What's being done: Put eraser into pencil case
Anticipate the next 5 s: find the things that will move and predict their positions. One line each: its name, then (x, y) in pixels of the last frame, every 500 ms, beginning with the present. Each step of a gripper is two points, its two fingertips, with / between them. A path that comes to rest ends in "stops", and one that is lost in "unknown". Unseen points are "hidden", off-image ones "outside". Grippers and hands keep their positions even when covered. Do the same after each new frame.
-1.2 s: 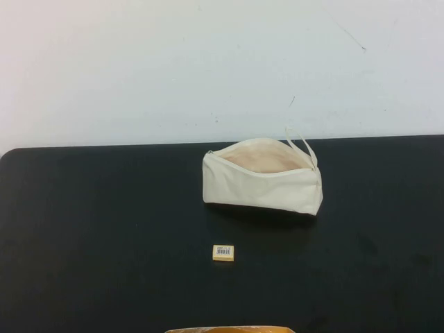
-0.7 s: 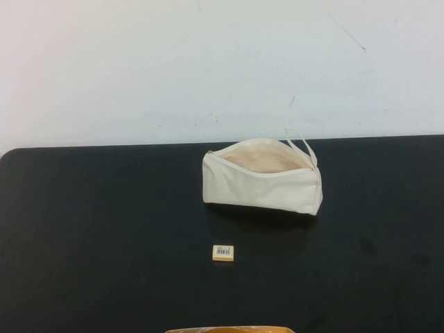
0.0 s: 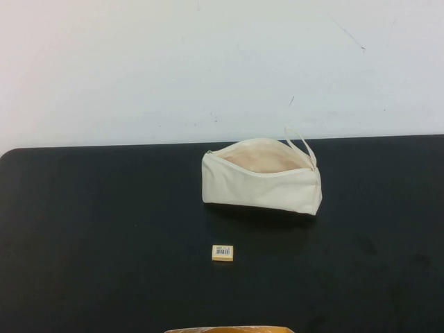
robot's left gripper: outside outside outside outside outside outside (37, 207)/(37, 207) (176, 218)/(176, 218) (206, 231)/(236, 239) (215, 251)/(242, 258) (219, 251)/(236, 255)

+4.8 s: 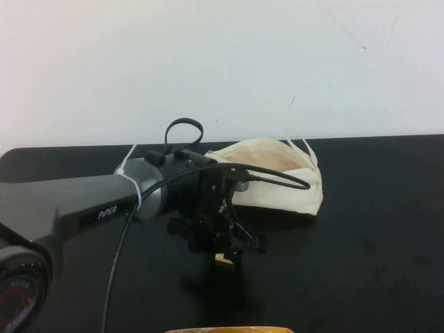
robot's left gripper: (220, 252)/(237, 256) (239, 171)/(257, 176) (253, 134)/(269, 142) (252, 113)/(268, 120) outside (98, 7)/(98, 7) (136, 117)/(136, 117) (141, 136)/(141, 136) (27, 79)/(27, 79) outside outside

